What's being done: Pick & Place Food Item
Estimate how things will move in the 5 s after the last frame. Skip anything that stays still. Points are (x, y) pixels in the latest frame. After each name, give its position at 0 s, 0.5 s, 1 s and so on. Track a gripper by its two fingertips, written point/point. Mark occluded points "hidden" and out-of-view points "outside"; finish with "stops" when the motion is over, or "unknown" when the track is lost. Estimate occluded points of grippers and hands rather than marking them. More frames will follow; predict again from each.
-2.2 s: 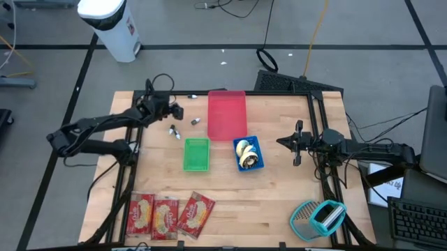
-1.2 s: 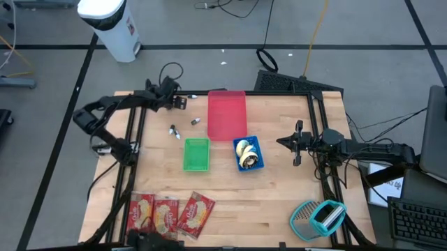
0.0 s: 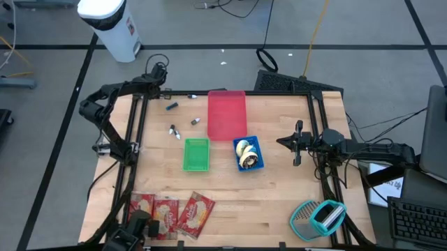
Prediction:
small dark blue cylinder: (172, 106) (174, 108) (182, 115) (190, 122) stops
small gray bottle with white tip: (167, 98) (172, 99) (177, 103) (180, 105) hidden hidden hidden hidden (186, 111) (186, 126) (193, 156)
robot's left gripper: (154, 93)/(154, 93) (163, 97)/(163, 97) (167, 105)/(167, 105) (180, 103)/(184, 105) (175, 104)/(182, 107) (176, 106)/(182, 108) (176, 107)/(182, 109) (176, 108)/(182, 110) (177, 105)/(178, 105) (187, 118)/(188, 120) (195, 149)/(197, 151)

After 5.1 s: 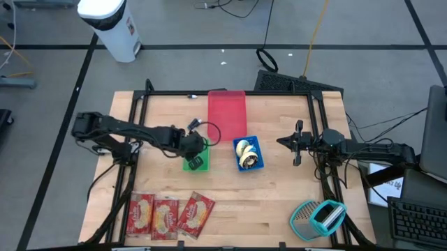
small gray bottle with white tip: (195, 162) (199, 162) hidden (198, 154) stops
robot's left gripper: (195, 151)/(197, 153) (196, 151)/(199, 155) (184, 136)/(192, 142) (168, 125)/(178, 129) (165, 125)/(174, 128) (164, 124)/(173, 127) (166, 126)/(175, 130) (165, 128)/(174, 132) (167, 128)/(172, 130) (167, 126)/(170, 127) (176, 125)/(178, 127)

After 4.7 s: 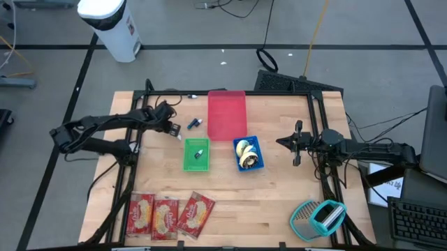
small black bottle with white tip: (174, 130) hidden hidden hidden hidden hidden (192, 150) stops
robot's left gripper: (169, 125)/(171, 126) (185, 129)/(186, 131) (195, 148)/(196, 151) (197, 151)/(198, 154) (196, 148)/(199, 151) (193, 144)/(199, 148) (171, 131)/(179, 133) (170, 133)/(178, 134) (173, 134)/(181, 135) stops

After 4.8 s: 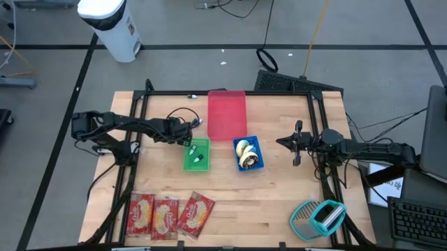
robot's left gripper: (172, 135)/(180, 138) (173, 137)/(179, 139) (174, 135)/(176, 136) (177, 130)/(177, 130) (173, 128)/(177, 130) (175, 122)/(180, 129) (176, 127)/(180, 133) (177, 131)/(180, 135) (172, 126)/(173, 129) (185, 134)/(186, 136) (196, 148)/(197, 151)

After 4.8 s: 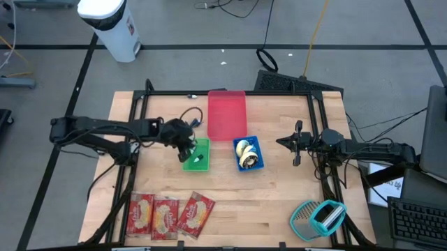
robot's left gripper: (195, 143)/(195, 146) (198, 150)/(199, 153) (200, 145)/(202, 150) (201, 105)/(205, 110) (193, 86)/(200, 90) (189, 91)/(196, 95) (191, 96)/(197, 100) (191, 96)/(196, 102) (191, 94)/(196, 101) (188, 97)/(193, 103) (188, 98)/(193, 103)

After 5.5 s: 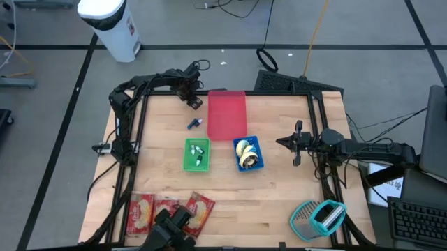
small black bottle with white tip: hidden (191, 102) (191, 128) (191, 160) hidden hidden (195, 157) stops
robot's left gripper: (187, 101)/(191, 104) (187, 97)/(188, 99) (191, 125)/(192, 127) (197, 157)/(198, 160) (194, 153)/(196, 156) (192, 137)/(197, 146) (187, 116)/(193, 123) (187, 119)/(193, 125) (189, 121)/(192, 125) (188, 117)/(190, 119) (197, 133)/(198, 136)

